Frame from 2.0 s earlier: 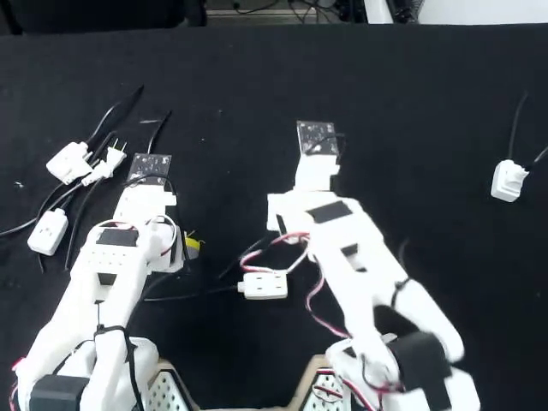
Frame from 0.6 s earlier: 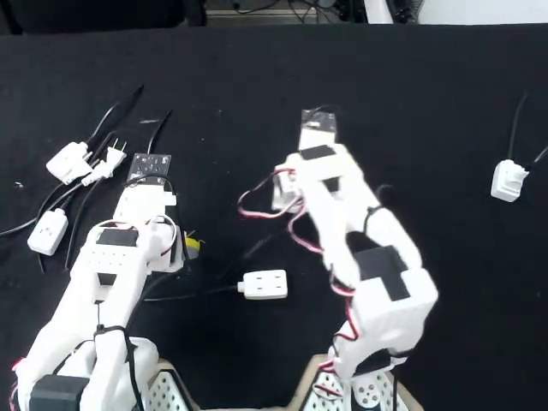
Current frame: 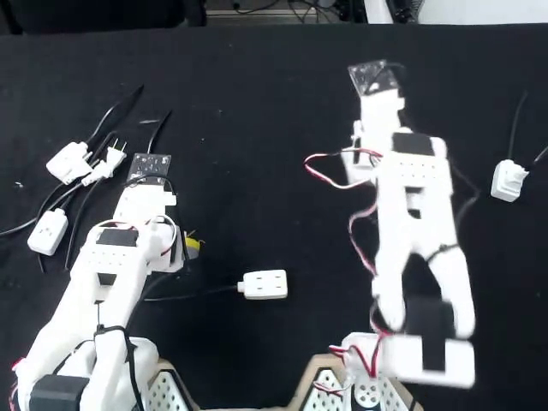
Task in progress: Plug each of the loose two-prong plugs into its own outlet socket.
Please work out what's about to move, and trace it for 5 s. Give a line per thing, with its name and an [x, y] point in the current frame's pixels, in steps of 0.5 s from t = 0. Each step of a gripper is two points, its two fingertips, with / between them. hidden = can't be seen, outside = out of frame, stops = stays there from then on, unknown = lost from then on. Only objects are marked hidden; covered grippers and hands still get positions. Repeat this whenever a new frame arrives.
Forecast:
white two-prong plug with black cord: hidden hidden [285, 234] [305, 227] [326, 222] [326, 223] [326, 223] [327, 225] [328, 228] hidden hidden
right gripper: [361, 170]/[372, 171] [353, 208]/[364, 199] [340, 236]/[349, 226] [365, 226]/[373, 217] [401, 223]/[409, 209] [335, 225]/[347, 207] [318, 230]/[330, 211] [313, 231]/[327, 214] [308, 230]/[324, 218] [307, 223]/[320, 215] [307, 221]/[319, 213]

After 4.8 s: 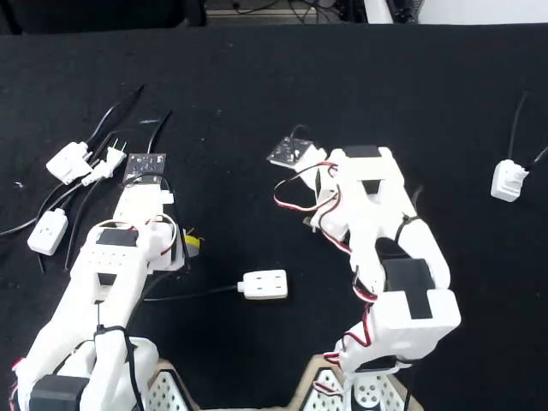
left gripper: [198, 241]/[189, 235] [198, 241]/[189, 235] [198, 241]/[189, 235] [198, 241]/[189, 235] [198, 241]/[189, 235] [198, 241]/[189, 235] [198, 241]/[189, 235] [197, 246]/[189, 239] [197, 252]/[188, 245] [212, 271]/[206, 263] [240, 288]/[235, 280]
right gripper: [307, 221]/[319, 213] [307, 220]/[319, 212] [307, 223]/[319, 215] [295, 224]/[307, 218] [291, 239]/[302, 231] [291, 241]/[302, 233] [291, 241]/[302, 233] [294, 226]/[306, 219] [298, 207]/[310, 201] [323, 185]/[336, 183] [357, 182]/[370, 182]

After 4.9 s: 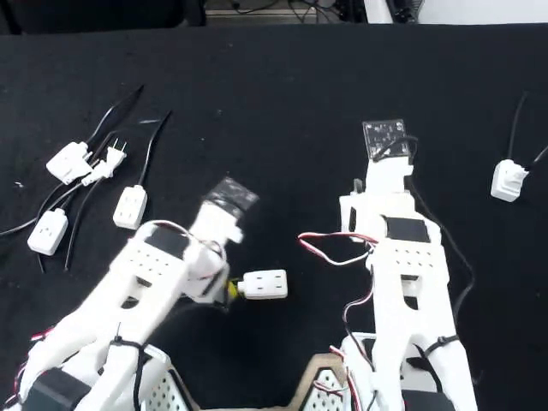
white outlet socket with black cord: [262, 285] [261, 278] [260, 271] [259, 268] [256, 258] [251, 242] [248, 236] [247, 236] [252, 235] [261, 233] [270, 230]
left gripper: [239, 290]/[234, 282] [246, 279]/[239, 271] [253, 267]/[245, 261] [269, 279]/[263, 273] [267, 278]/[261, 270] [256, 259]/[250, 250] [240, 255]/[235, 246] [200, 262]/[196, 252] [197, 259]/[192, 249] [225, 248]/[220, 239] [253, 237]/[247, 229]

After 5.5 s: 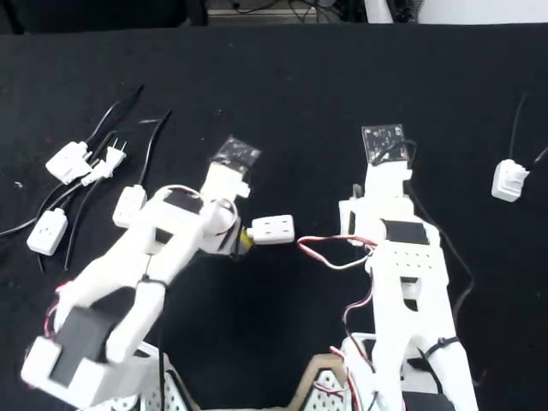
white outlet socket with black cord: [270, 230] [270, 230] [270, 212] stops
left gripper: [252, 241]/[246, 232] [279, 244]/[273, 235] [285, 218]/[277, 212] [218, 203]/[208, 196] [181, 195]/[171, 189] [187, 196]/[181, 195] [198, 199]/[193, 200] [205, 212]/[199, 211] [209, 212]/[203, 211] stops
right gripper: [357, 187]/[370, 187] [357, 187]/[370, 187] [357, 187]/[370, 187] [297, 204]/[309, 200] [248, 219]/[259, 211] [215, 230]/[225, 221] [201, 235]/[211, 226] [202, 235]/[213, 226] [209, 240]/[219, 231] [213, 244]/[223, 234] [214, 245]/[224, 235]

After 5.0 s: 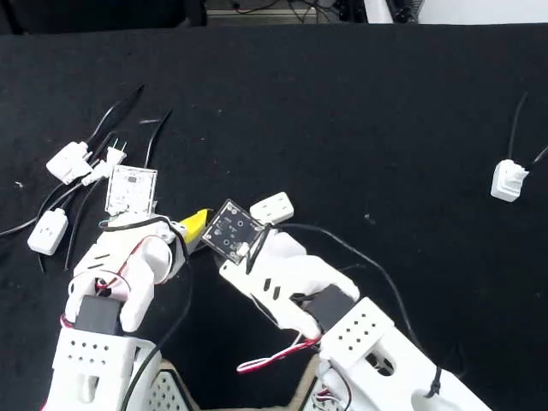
white two-prong plug with black cord: hidden hidden hidden hidden hidden hidden hidden hidden [291, 196] [296, 195] [304, 196]
left gripper: [209, 210]/[203, 210] [209, 210]/[203, 210] [209, 208]/[203, 208] [209, 207]/[203, 207] [210, 209]/[204, 209] [196, 209]/[190, 210] [196, 213]/[190, 214] [196, 213]/[190, 214] [196, 213]/[190, 214] [196, 213]/[190, 214] [205, 221]/[197, 219]
right gripper: [214, 245]/[224, 235] [214, 245]/[224, 235] [214, 244]/[224, 234] [214, 243]/[224, 234] [214, 243]/[224, 234] [245, 212]/[256, 205] [263, 204]/[275, 198] [272, 201]/[284, 195] [281, 200]/[294, 193] [288, 199]/[301, 193] [296, 201]/[309, 194]

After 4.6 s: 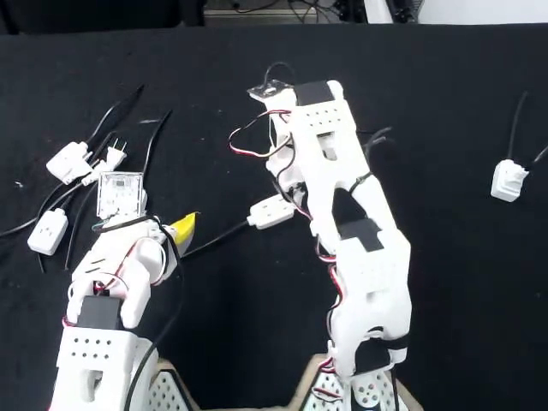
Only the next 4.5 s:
white outlet socket with black cord: [270, 212] [270, 212] [270, 212] [270, 212] [270, 212] [277, 218] [286, 226] stops
white two-prong plug with black cord: [297, 195] [306, 196] [329, 201] [373, 215] [389, 224] [389, 224] [380, 224] [358, 222] [340, 214] [322, 207]
left gripper: [196, 213]/[190, 214] [207, 223]/[199, 220] [222, 224]/[212, 219] [244, 213]/[234, 205] [246, 205]/[237, 195] [255, 212]/[246, 202] [230, 220]/[222, 211] [178, 228]/[170, 221] [173, 242]/[166, 235] [169, 256]/[162, 249]
right gripper: [289, 199]/[302, 193] [298, 201]/[311, 194] [320, 207]/[333, 199] [363, 219]/[375, 210] [378, 227]/[390, 218] [378, 227]/[390, 218] [370, 227]/[382, 219] [349, 225]/[361, 217] [332, 219]/[344, 211] [314, 212]/[327, 204]

